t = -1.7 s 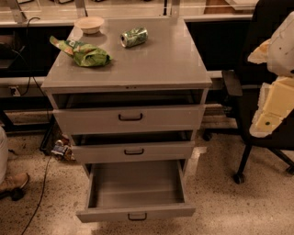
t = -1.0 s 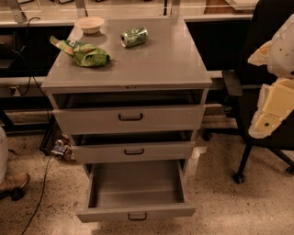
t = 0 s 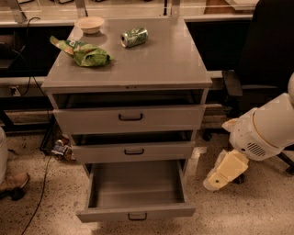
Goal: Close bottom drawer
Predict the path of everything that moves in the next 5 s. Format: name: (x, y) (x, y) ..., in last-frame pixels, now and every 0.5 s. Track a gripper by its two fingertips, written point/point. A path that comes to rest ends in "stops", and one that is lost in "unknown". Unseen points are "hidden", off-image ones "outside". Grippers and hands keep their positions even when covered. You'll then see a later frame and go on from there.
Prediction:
robot gripper with yellow fingers: (209, 188)/(206, 184) (190, 196)/(187, 192) (171, 204)/(168, 201) (152, 211)/(150, 208) (146, 214)/(144, 211) (147, 219)/(144, 216) (153, 226)/(151, 222) (161, 230)/(158, 227) (163, 229)/(160, 226) (163, 228)/(160, 224) (163, 226)/(160, 223)

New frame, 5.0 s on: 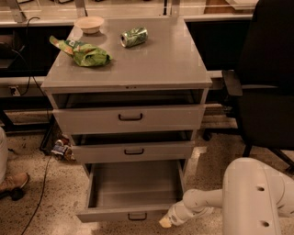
grey drawer with black handle: (136, 190) (136, 186) (136, 183) (136, 180) (136, 179) (136, 176) (136, 172) (136, 171) (136, 168) (136, 164) (136, 162)
robot gripper with yellow fingers: (163, 226)/(160, 223) (164, 222)/(161, 219) (164, 218)/(161, 215) (164, 215)/(161, 212) (162, 211)/(160, 207) (161, 206)/(159, 203) (161, 203)/(158, 200) (161, 198)/(159, 194) (161, 192)/(159, 189) (161, 189)/(158, 185) (160, 183)/(158, 179)

